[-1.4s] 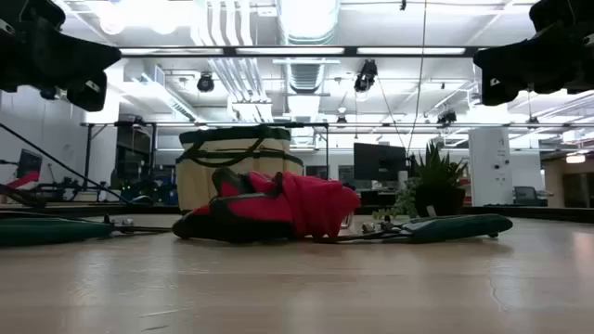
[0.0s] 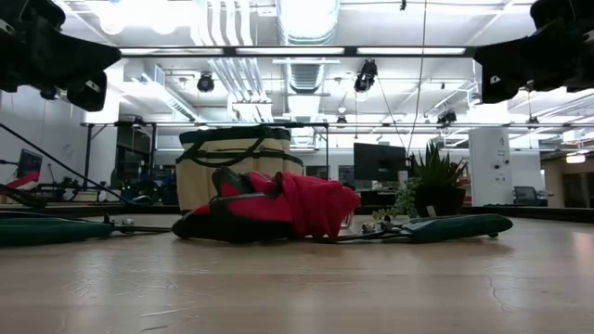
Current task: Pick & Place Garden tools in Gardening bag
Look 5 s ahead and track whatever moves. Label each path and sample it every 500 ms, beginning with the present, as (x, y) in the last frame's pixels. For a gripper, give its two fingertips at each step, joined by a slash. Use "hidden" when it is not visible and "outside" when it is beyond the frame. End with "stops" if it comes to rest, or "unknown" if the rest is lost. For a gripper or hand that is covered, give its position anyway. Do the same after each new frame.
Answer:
red and black glove: (267, 208) (267, 208) (267, 208) (267, 207) (264, 201) (262, 196) (257, 190) (242, 186) (232, 182) (232, 180) (225, 147)
robot's right gripper: (474, 52)/(474, 52) (466, 34)/(466, 34) (438, 50)/(438, 51) (357, 82)/(352, 86) (305, 158)/(298, 165) (308, 214)/(298, 210) (306, 228)/(297, 221) (286, 210)/(282, 207) (273, 200)/(271, 197) (272, 198)/(270, 195) (262, 167)/(261, 168)

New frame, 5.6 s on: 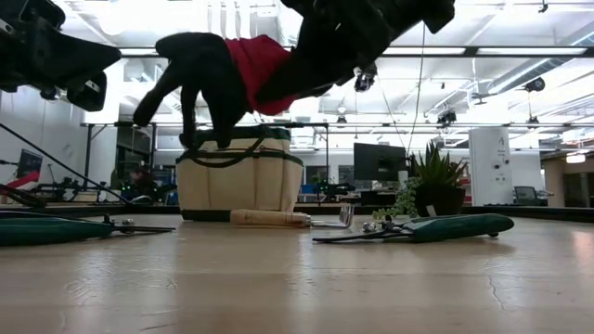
red and black glove: (223, 83) (223, 76) (224, 70) (228, 67) (239, 79) (247, 82) (247, 84) (243, 103) (243, 106) (244, 111) (241, 111)
robot's right gripper: (257, 99)/(257, 104) (253, 95)/(255, 99) (244, 79)/(247, 82) (247, 78)/(251, 81) (256, 90)/(260, 92) (261, 92)/(266, 93) (259, 88)/(265, 90) (256, 112)/(262, 113) (258, 119)/(264, 121) stops

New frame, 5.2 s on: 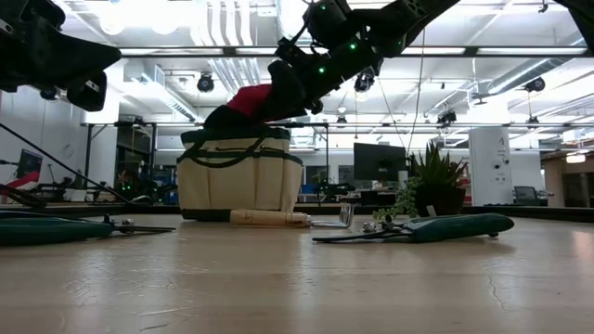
red and black glove: (240, 111) (239, 116) (240, 117) (243, 116) (248, 117) (260, 133) (260, 133) (260, 134) hidden hidden hidden
robot's right gripper: (254, 117)/(265, 120) (253, 116)/(265, 120) (251, 110)/(264, 113) (249, 94)/(261, 98) (248, 91)/(262, 96) (249, 94)/(265, 100) (277, 118)/(285, 122) (281, 121)/(282, 121) (275, 131)/(275, 131) (275, 143)/(275, 143) (265, 113)/(265, 113)

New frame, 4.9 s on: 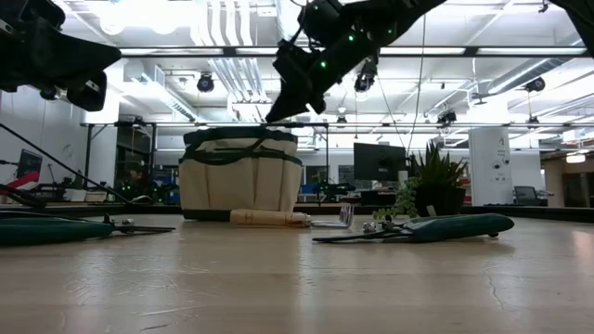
wooden-handled hand rake: (289, 219) (289, 219) (289, 219) (289, 219) (289, 219) (288, 219) (286, 219) (286, 220) (307, 222) (314, 220) (310, 200)
robot's right gripper: (266, 119)/(266, 119) (271, 111)/(271, 111) (287, 123)/(287, 123) (335, 175)/(336, 177) (353, 197)/(362, 201) (350, 209)/(360, 214) (346, 211)/(355, 215) (344, 211)/(347, 213) (345, 212)/(345, 212) (344, 208)/(344, 208) (334, 177)/(334, 177)

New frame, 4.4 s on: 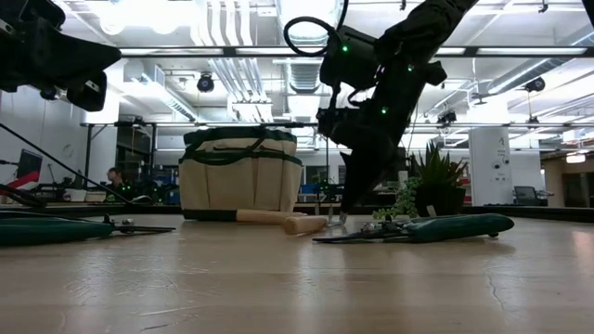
wooden-handled hand rake: (315, 223) (310, 203) (306, 183) (307, 160) (311, 132) (314, 116) (311, 118) (306, 124) (302, 130) (299, 135) (290, 146)
robot's right gripper: (344, 210)/(345, 210) (334, 182)/(334, 182) (326, 153)/(326, 153) (324, 123)/(324, 123) (327, 87)/(327, 87) (331, 75)/(331, 75) (328, 84)/(328, 84) (322, 84)/(322, 84) (317, 89)/(317, 89) (315, 96)/(315, 96) (309, 109)/(309, 109)

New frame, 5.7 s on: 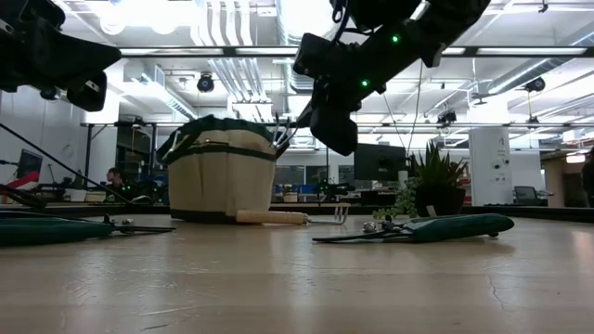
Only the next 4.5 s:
beige and green gardening bag: (221, 171) (219, 170) (220, 170) (220, 170) (220, 170) (220, 170) (224, 170) (242, 172) (265, 175) (270, 175)
wooden-handled hand rake: (271, 160) (261, 150) (269, 163) (269, 163) (269, 163) (269, 163) (280, 165) (295, 166) hidden hidden
robot's right gripper: (298, 125)/(299, 125) (284, 110)/(284, 110) (272, 108)/(273, 99) (235, 57)/(242, 60) (224, 94)/(230, 96) (221, 116)/(226, 117) (250, 141)/(250, 140) (283, 138)/(283, 138) (304, 148)/(304, 148) (310, 145)/(306, 142)

